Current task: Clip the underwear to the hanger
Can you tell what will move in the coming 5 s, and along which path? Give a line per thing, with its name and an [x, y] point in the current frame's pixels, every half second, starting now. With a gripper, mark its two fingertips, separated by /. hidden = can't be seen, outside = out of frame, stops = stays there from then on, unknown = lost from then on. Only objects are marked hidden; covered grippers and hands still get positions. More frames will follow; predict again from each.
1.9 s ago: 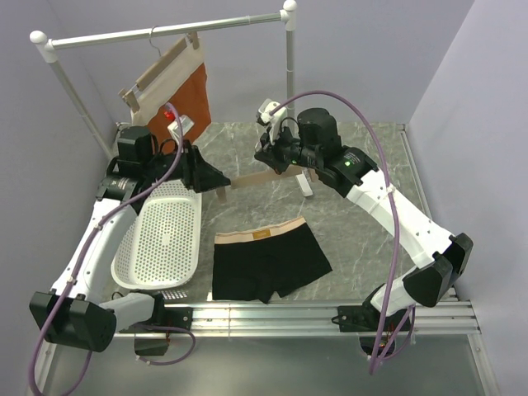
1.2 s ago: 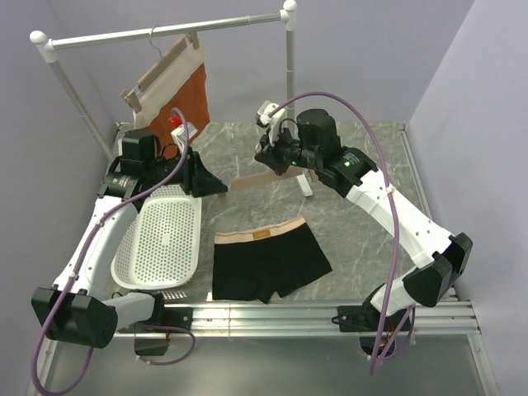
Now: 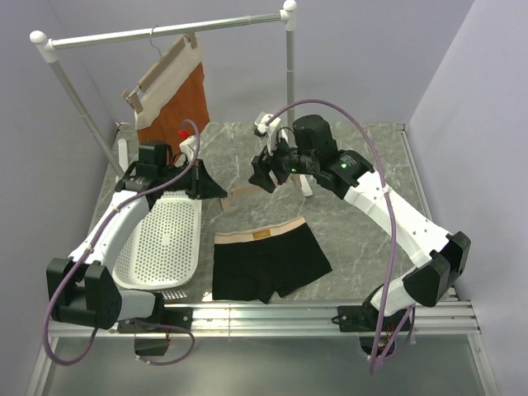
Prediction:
beige clip hanger: [260, 186] [256, 195] [254, 196] [253, 194] [252, 194] [252, 194] [253, 196] [254, 203] [255, 208] [256, 213] [257, 214]
robot's left gripper: [226, 193]/[226, 193] [225, 200]/[226, 200] [225, 198]/[225, 198] [224, 196]/[224, 196] [224, 196]/[225, 196] [224, 197]/[224, 197] [222, 199]/[222, 200] [223, 206]/[224, 206] [224, 210]/[224, 210] [225, 213]/[225, 213] [225, 215]/[226, 215]
robot's right gripper: [249, 181]/[260, 162] [241, 221]/[243, 215] [232, 237]/[237, 227] [227, 242]/[234, 229] [229, 243]/[236, 230] [231, 242]/[234, 234] [235, 241]/[235, 241] [234, 238]/[234, 238] [233, 236]/[233, 236] [231, 231]/[231, 231] [230, 230]/[230, 230]

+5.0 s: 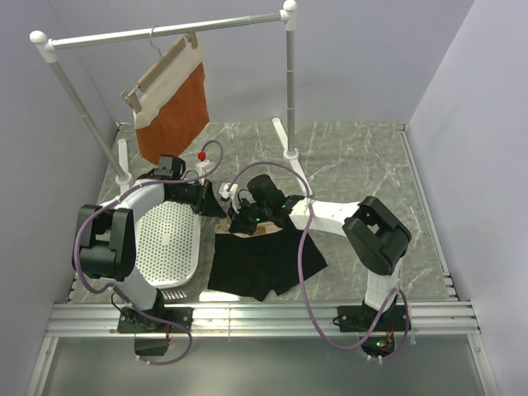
robot's left gripper: [225, 215]/[226, 215] [224, 216]/[226, 219] [222, 213]/[227, 218] [217, 206]/[224, 211] [217, 203]/[224, 209] [249, 205]/[256, 217] [266, 207]/[271, 221] [275, 206]/[278, 219] [276, 209]/[277, 216] [274, 201]/[276, 208] [273, 200]/[275, 207]
robot's right gripper: [230, 230]/[230, 230] [231, 228]/[231, 228] [231, 229]/[231, 229] [230, 228]/[232, 222] [250, 213]/[254, 207] [301, 194]/[307, 191] [302, 202]/[308, 201] [303, 200]/[311, 200] [302, 200]/[310, 200] [297, 200]/[305, 200] [297, 197]/[303, 199]

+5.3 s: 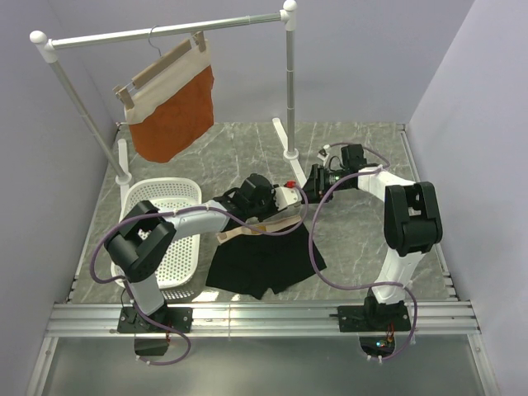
beige clip hanger: [256, 216] [256, 216] [255, 216] [249, 214] [246, 213] [244, 214] [244, 214] [244, 213] [243, 214] [241, 217] [240, 218]
robot's left gripper: [272, 201]/[275, 208] [273, 200]/[276, 207] [267, 197]/[274, 209] [265, 177]/[272, 197] [273, 189]/[276, 203] [272, 190]/[272, 205] [276, 193]/[276, 204] [275, 197]/[276, 205] stops
robot's right gripper: [295, 199]/[301, 202] [293, 201]/[295, 202] [292, 203]/[293, 203] [287, 203]/[288, 203] [281, 205]/[282, 203] [278, 207]/[279, 205] [278, 207]/[279, 205] [278, 207]/[278, 205] [278, 211]/[282, 200] [295, 202]/[301, 194] [294, 203]/[299, 195]

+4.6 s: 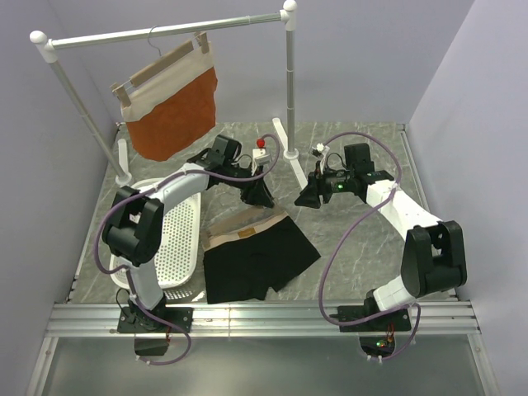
robot's right gripper: [295, 203]/[300, 195] [294, 203]/[299, 196] [286, 195]/[290, 193] [276, 201]/[279, 200] [276, 202]/[276, 202] [275, 201]/[275, 201] [275, 201]/[275, 201] [275, 200]/[275, 200] [292, 197]/[296, 196] [286, 211]/[293, 211] [279, 216]/[288, 218]

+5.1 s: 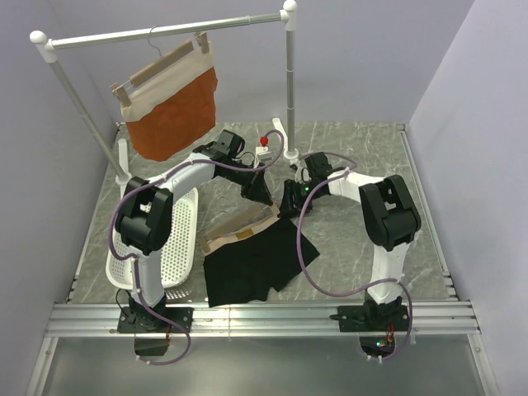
black underwear with beige waistband: [256, 260] [255, 260] [254, 258] [254, 257] [255, 255] [254, 254] [253, 253] [252, 252] stops
robot's right gripper: [278, 216]/[286, 218] [278, 221]/[278, 221] [277, 208]/[277, 208] [278, 211]/[278, 211] [275, 215]/[275, 215] [273, 214]/[273, 214] [271, 212]/[271, 212] [270, 210]/[270, 210] [273, 208]/[273, 208] stops

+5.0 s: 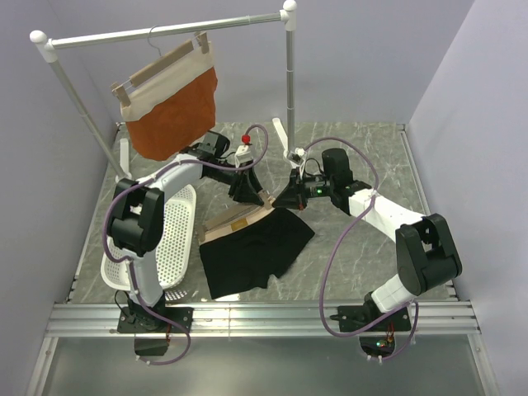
beige clip hanger: [235, 215] [236, 215] [238, 215] [242, 216] [245, 218] [247, 218] [248, 217] [246, 215] [247, 215] [249, 215] [251, 215]
black underwear with beige waistband: [251, 248] [251, 248] [253, 249] [257, 250] [260, 251] stops
robot's left gripper: [266, 196]/[264, 203] [262, 176]/[264, 195] [240, 160]/[249, 181] [211, 178]/[228, 192] [210, 199]/[221, 217] [225, 207]/[231, 227] [232, 217]/[234, 228] [231, 219]/[232, 226] [231, 219]/[232, 227] [232, 216]/[234, 224] [235, 214]/[236, 222]
robot's right gripper: [272, 204]/[272, 204] [273, 204]/[273, 204] [277, 206]/[277, 206] [282, 210]/[282, 210] [286, 210]/[286, 210] [287, 213]/[287, 213] [288, 213]/[288, 213] [292, 208]/[292, 208] [291, 213]/[294, 203] [298, 200]/[302, 184] [283, 216]/[283, 198]

